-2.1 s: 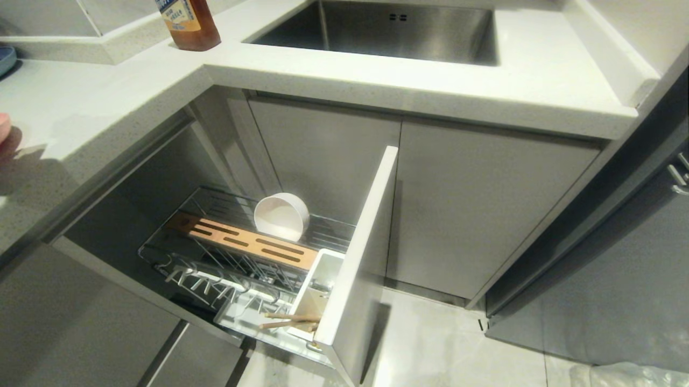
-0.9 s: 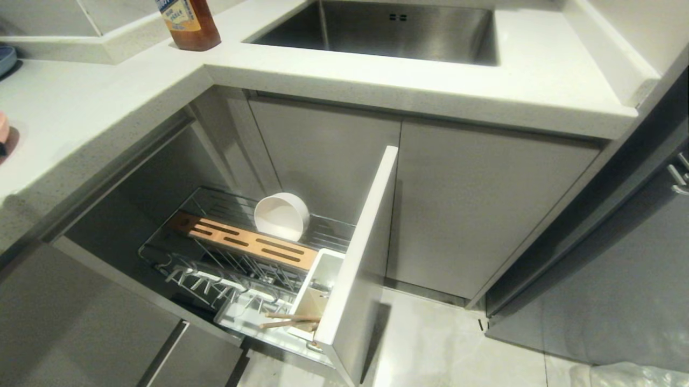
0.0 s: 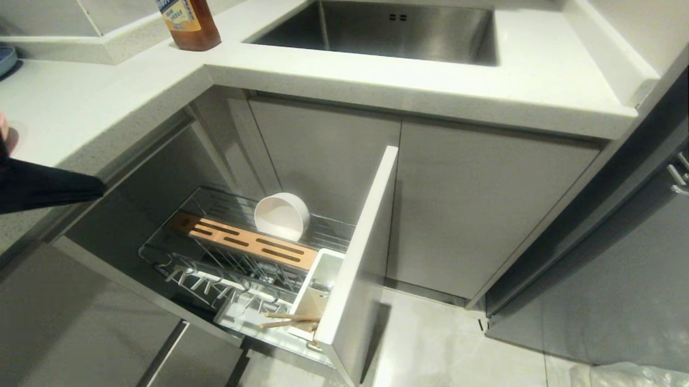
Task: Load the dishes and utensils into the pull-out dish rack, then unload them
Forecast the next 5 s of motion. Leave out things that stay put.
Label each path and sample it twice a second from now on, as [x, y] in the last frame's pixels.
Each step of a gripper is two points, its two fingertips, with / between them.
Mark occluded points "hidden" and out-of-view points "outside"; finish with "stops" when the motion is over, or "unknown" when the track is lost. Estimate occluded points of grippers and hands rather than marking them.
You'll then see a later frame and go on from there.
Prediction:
white bowl: [281, 218] [281, 218] [281, 218] [281, 218] [281, 218] [280, 217] [278, 214] [273, 209] [251, 192] [204, 158] hidden
robot's left gripper: [99, 192]/[100, 191] [204, 218]/[205, 217] [258, 230]/[273, 220] [271, 223]/[305, 204] [275, 216]/[314, 197] [283, 213]/[322, 193] [299, 205]/[305, 202] [300, 204]/[302, 203] [291, 179]/[293, 178] [270, 143]/[272, 141] [59, 32]/[64, 31]

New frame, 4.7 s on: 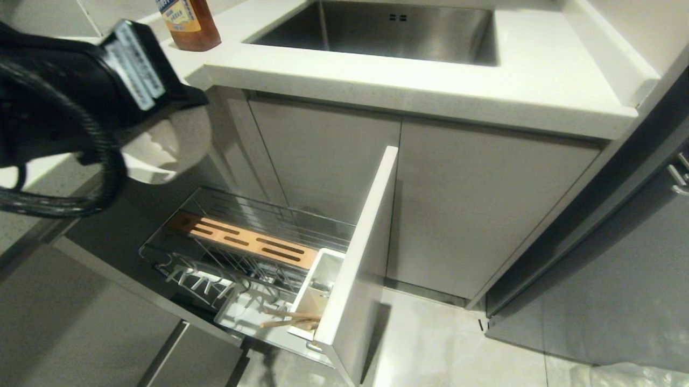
robot's left gripper: [198, 101]/[202, 100] outside outside outside outside outside outside outside outside [155, 143]/[156, 142] [253, 279]/[254, 279]

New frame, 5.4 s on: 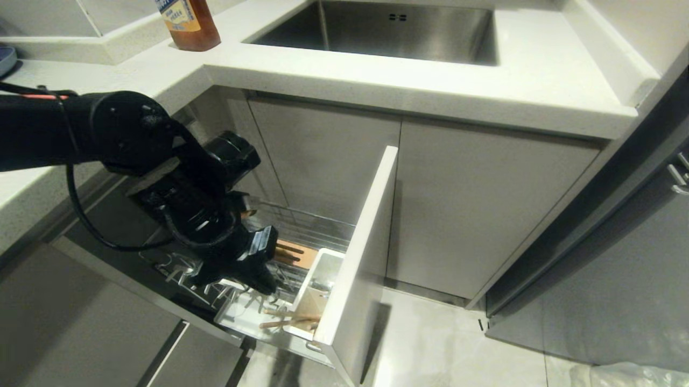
wooden chopstick: [295, 315] [295, 315] [295, 315] [295, 315] [295, 315] [295, 315] [295, 315] [294, 317] [292, 317] [288, 314] [282, 309]
wooden chopstick: [307, 325] [307, 325] [307, 325] [307, 325] [307, 325] [307, 325] [307, 325] [303, 326] [299, 329] [293, 324] [286, 318]
robot's left gripper: [269, 291]/[270, 291] [250, 301]/[283, 288] [246, 322]/[295, 304] [245, 340]/[300, 322] [250, 348]/[308, 328] [255, 343]/[311, 323] [255, 340]/[310, 320] [267, 337]/[297, 326] [281, 336]/[285, 335] [278, 333]/[282, 332] [272, 330]/[276, 329]

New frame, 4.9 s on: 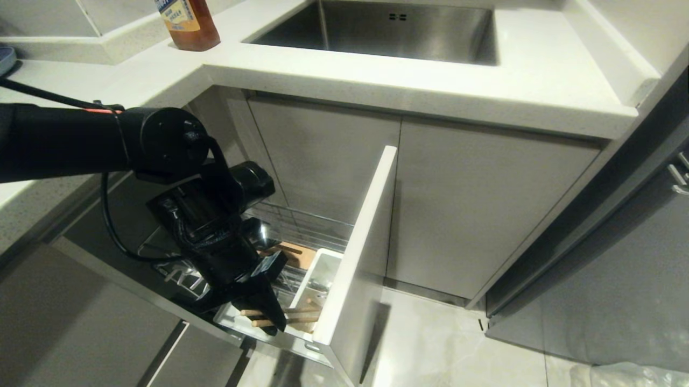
wooden chopstick: [284, 311] [276, 306] [268, 303] [258, 297] [243, 296] [225, 298] [178, 296] [107, 288] [61, 225] [25, 149] [3, 55]
wooden chopstick: [289, 319] [280, 317] [272, 316] [265, 312] [255, 311] [240, 314] [198, 310] [129, 303] [170, 337] [202, 362] hidden
robot's left gripper: [274, 331]/[278, 329] [261, 327]/[265, 325] [249, 322]/[254, 321] [243, 321]/[247, 320] [229, 318]/[234, 316] [211, 324]/[216, 323] [164, 327]/[169, 326] [89, 331]/[93, 330] outside outside outside

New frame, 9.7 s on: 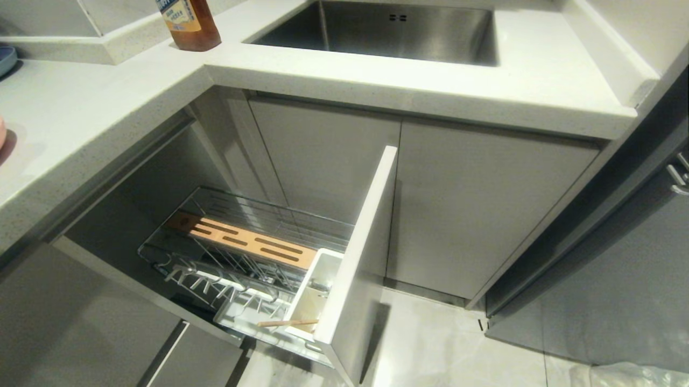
robot's left gripper: outside outside outside outside [179, 213]/[180, 212] [233, 305]/[251, 299] [234, 318]/[278, 302] [241, 336]/[294, 315] [244, 347]/[301, 325] [247, 355]/[306, 334] [250, 355]/[305, 337]

